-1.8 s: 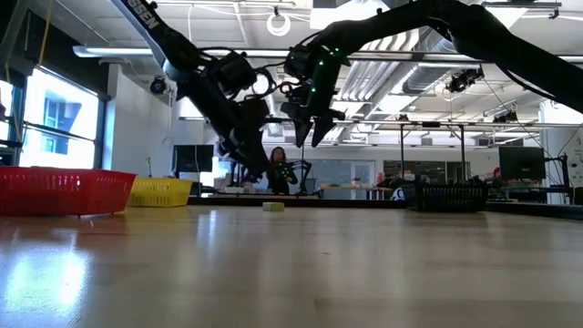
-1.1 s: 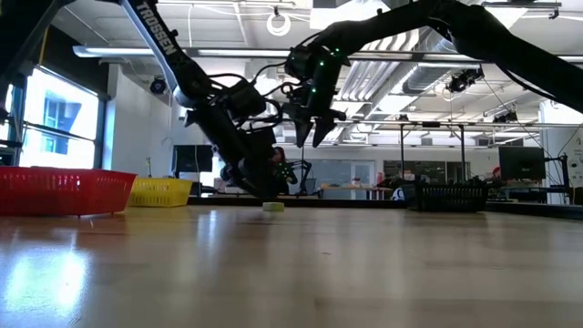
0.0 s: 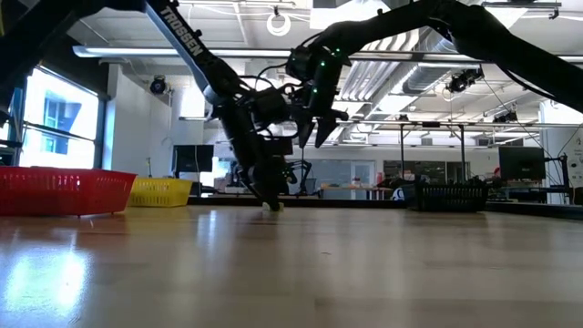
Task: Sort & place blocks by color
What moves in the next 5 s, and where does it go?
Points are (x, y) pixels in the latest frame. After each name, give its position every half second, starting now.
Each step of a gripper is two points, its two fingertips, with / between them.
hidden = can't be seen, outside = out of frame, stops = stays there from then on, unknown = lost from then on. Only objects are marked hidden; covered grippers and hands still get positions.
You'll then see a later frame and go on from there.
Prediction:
small yellow block: (273, 207) (274, 207) (261, 179) (209, 167) hidden hidden hidden hidden hidden hidden hidden
robot's left gripper: (268, 208)/(275, 212) (269, 210)/(272, 211) (253, 180)/(255, 180) (208, 164)/(211, 165) (171, 175)/(177, 177) (182, 163)/(191, 164) (195, 118)/(203, 114) (176, 99)/(180, 92) (165, 88)/(166, 79) (162, 82)/(161, 75) (162, 82)/(161, 78)
robot's right gripper: (300, 147)/(314, 147) (301, 148)/(315, 148) (304, 149)/(318, 149) (305, 149)/(318, 149) (305, 149)/(318, 149) (307, 150)/(321, 149) (300, 149)/(310, 148) (298, 172)/(306, 175) (316, 152)/(325, 156) (369, 83)/(373, 95) (415, 71)/(415, 88)

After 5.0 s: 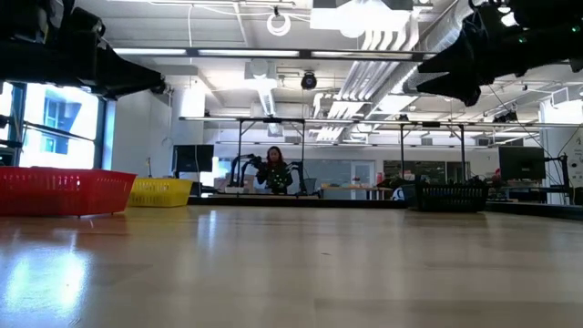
robot's right gripper: (415, 71)/(415, 88) (429, 82)/(424, 99) (431, 109)/(428, 125) stops

